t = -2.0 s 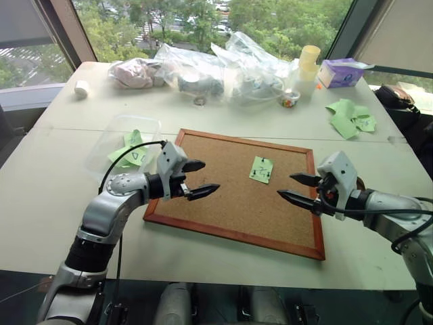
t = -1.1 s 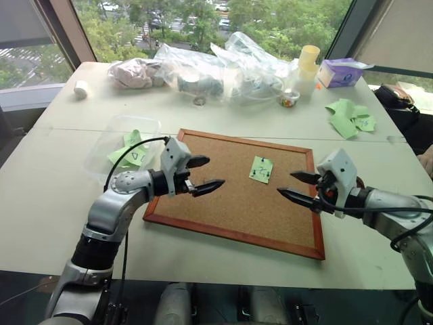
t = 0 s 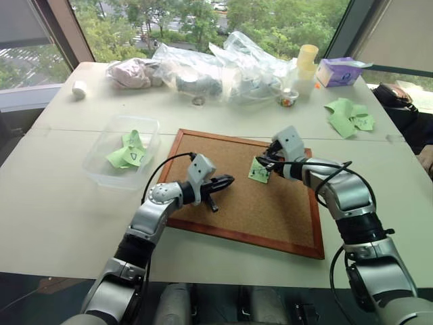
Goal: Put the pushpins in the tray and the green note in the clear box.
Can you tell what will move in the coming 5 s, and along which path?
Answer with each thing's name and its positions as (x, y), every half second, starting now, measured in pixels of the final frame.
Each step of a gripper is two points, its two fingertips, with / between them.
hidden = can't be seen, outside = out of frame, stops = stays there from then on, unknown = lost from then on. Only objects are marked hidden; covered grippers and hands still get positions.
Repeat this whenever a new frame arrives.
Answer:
black pushpin: (261, 160) (260, 160) (275, 158) (323, 157) hidden hidden hidden hidden hidden hidden hidden
black pushpin: (267, 174) (267, 174) (267, 174) (267, 174) (268, 175) (268, 175) (266, 175) hidden hidden (298, 156) hidden
right gripper: (265, 154)/(256, 158) (262, 158)/(256, 161) (275, 155)/(273, 157) (328, 159)/(324, 161) (351, 179)/(336, 190) (336, 156)/(306, 164) (277, 159)/(260, 170) (274, 159)/(263, 167) (279, 154)/(274, 158) (298, 154)/(296, 155) (346, 177)/(344, 179)

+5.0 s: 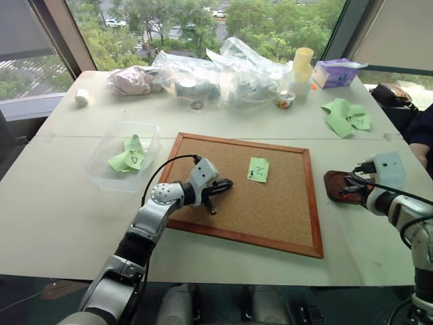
green paper note: (258, 170) (258, 170) (258, 170) (259, 170) (256, 170) (255, 169) (251, 156) (254, 151) (246, 160) (243, 165) (244, 164)
black pushpin: (252, 173) (252, 173) (252, 173) (253, 173) (250, 173) (249, 172) (242, 160) (244, 154) (236, 165) (232, 171) (233, 171)
left gripper: (232, 181)/(233, 183) (232, 181)/(233, 183) (232, 181)/(233, 183) (233, 181)/(235, 183) (230, 181)/(231, 183) (211, 179)/(212, 181) (214, 177)/(215, 179) (215, 177)/(216, 179) (226, 155)/(231, 158) (234, 148)/(243, 152) (244, 152)/(246, 153)
right gripper: (346, 177)/(344, 179) (342, 179)/(340, 181) (337, 177)/(325, 183) (283, 155)/(265, 164) (252, 167)/(242, 173) (248, 169)/(244, 171) (241, 156)/(239, 158) (243, 151)/(241, 152) (234, 162)/(232, 164) (230, 168)/(228, 170) (231, 167)/(229, 169)

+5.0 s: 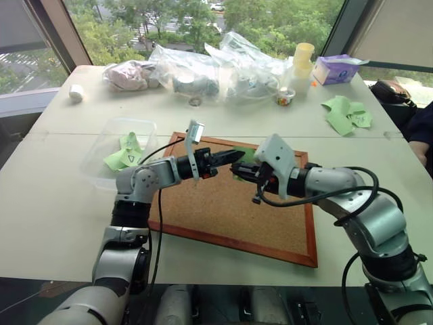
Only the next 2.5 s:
green paper note: (244, 164) (235, 163) (234, 161) (210, 160) (171, 157) (133, 154)
black pushpin: (233, 171) (305, 166) hidden hidden hidden hidden
left gripper: (244, 152)/(246, 153) (235, 151)/(237, 152) (234, 149)/(236, 151) (208, 146)/(212, 147) (166, 139)/(173, 140) (123, 133)/(134, 133)
right gripper: (231, 167)/(229, 169) (304, 163)/(302, 164) (335, 174)/(332, 176) (330, 170)/(317, 176) (305, 157)/(289, 170) (279, 144)/(260, 164)

